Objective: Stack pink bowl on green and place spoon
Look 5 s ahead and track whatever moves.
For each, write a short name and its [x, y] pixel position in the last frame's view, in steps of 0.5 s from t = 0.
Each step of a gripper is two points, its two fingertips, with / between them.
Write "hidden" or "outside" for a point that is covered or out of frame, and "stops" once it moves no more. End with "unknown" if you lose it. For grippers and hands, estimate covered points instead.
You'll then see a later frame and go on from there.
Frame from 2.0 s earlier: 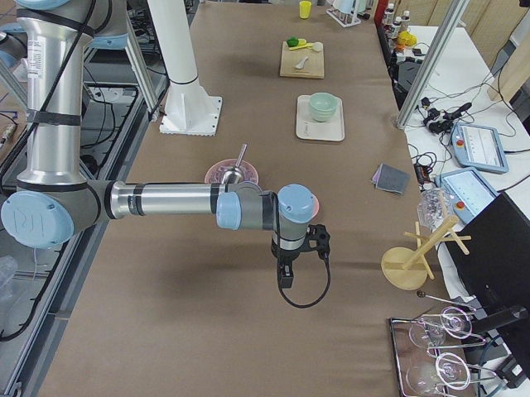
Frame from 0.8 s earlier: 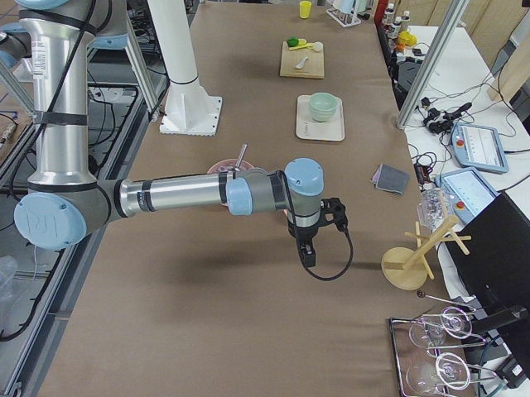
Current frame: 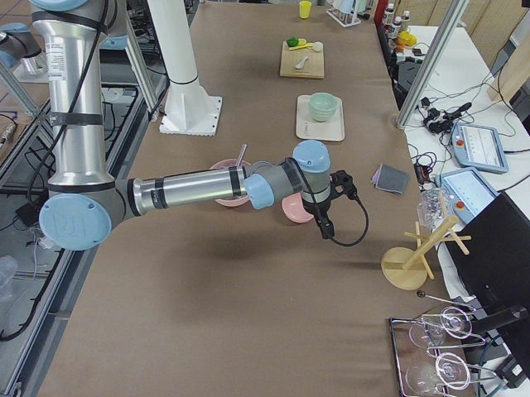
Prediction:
small pink bowl: [301, 207] [301, 207] [301, 207] [303, 203] [313, 179] [324, 156] [333, 132] [329, 109] [327, 95] [326, 97] [325, 99]
robot's right gripper: [313, 212]/[325, 234] [311, 209]/[317, 231] [309, 209]/[311, 226] [308, 219]/[308, 221] [310, 215]/[310, 216] [327, 186]/[328, 187] [334, 140]/[334, 141] [328, 107]/[328, 108] [325, 103]/[325, 104] [323, 106]/[322, 107] [321, 108]/[321, 108]

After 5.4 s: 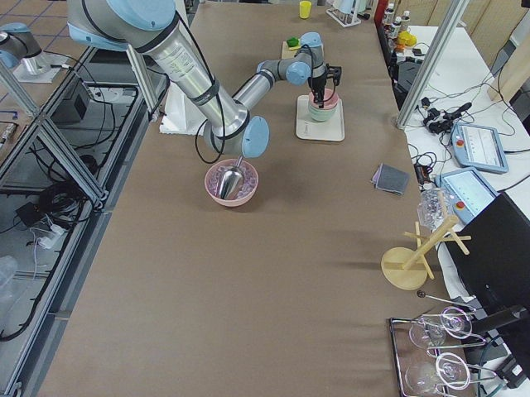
robot's left gripper: outside outside outside [310, 3]/[309, 9] [306, 20]/[311, 24] [300, 37]/[308, 42] [296, 55]/[306, 60] [300, 62]/[310, 67] [299, 63]/[307, 67] [303, 64]/[304, 65] [304, 63]/[305, 64]
robot's right gripper: [321, 108]/[321, 109] [322, 107]/[321, 110] [325, 101]/[322, 114] [334, 118]/[333, 132] [348, 142]/[351, 159] [345, 193]/[352, 216] [314, 252]/[320, 280] [308, 260]/[313, 289] stops

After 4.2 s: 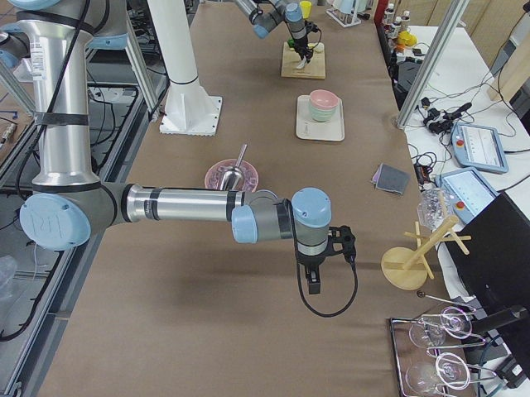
white spoon: [302, 64] [301, 63] [301, 62] [316, 72] [329, 82] [323, 91] [325, 94] [327, 96] stops
robot's left gripper: [299, 63]/[306, 67] [303, 64]/[304, 64] [307, 64]/[308, 64] [319, 69]/[320, 70] [335, 80]/[336, 80] [330, 89]/[331, 90] [326, 93]/[327, 93] [326, 93]/[327, 94] [322, 88]/[330, 95] [318, 73]/[325, 83] [319, 39]/[319, 51]
robot's right gripper: [308, 259]/[313, 289] [308, 259]/[313, 289] [303, 264]/[307, 293] [291, 275]/[293, 305] [286, 264]/[286, 293] stops

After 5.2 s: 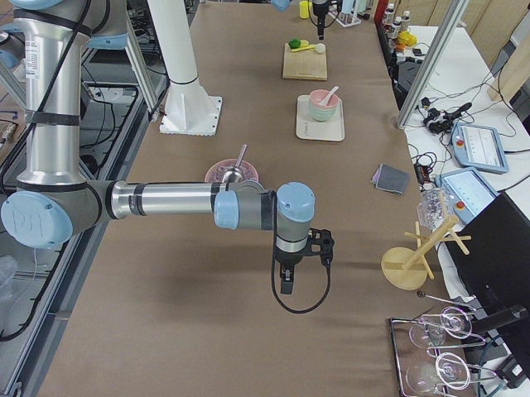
robot's left gripper: [320, 25]/[317, 36] outside/[308, 8] outside outside outside stops
robot's right gripper: [285, 261]/[285, 290] [285, 261]/[285, 290] [285, 262]/[285, 290] [285, 261]/[285, 290] [286, 260]/[286, 289] [287, 257]/[288, 286] [287, 255]/[288, 284] [286, 255]/[287, 284] stops

